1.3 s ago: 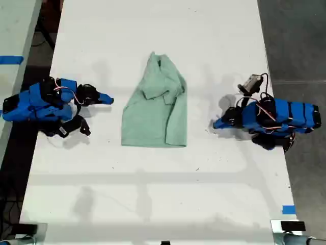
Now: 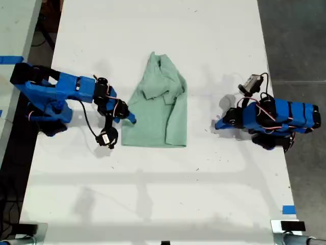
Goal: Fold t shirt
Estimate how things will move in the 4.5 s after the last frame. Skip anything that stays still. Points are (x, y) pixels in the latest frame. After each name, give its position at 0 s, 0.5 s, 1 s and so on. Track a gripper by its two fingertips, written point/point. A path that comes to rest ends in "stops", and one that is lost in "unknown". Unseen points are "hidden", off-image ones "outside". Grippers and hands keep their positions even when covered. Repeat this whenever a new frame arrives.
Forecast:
robot's left gripper: (124, 121)/(134, 122) (124, 120)/(127, 119) (123, 117)/(123, 117) (152, 123)/(152, 123) (152, 120)/(161, 121) (119, 97)/(119, 97) (116, 106)/(116, 106) stops

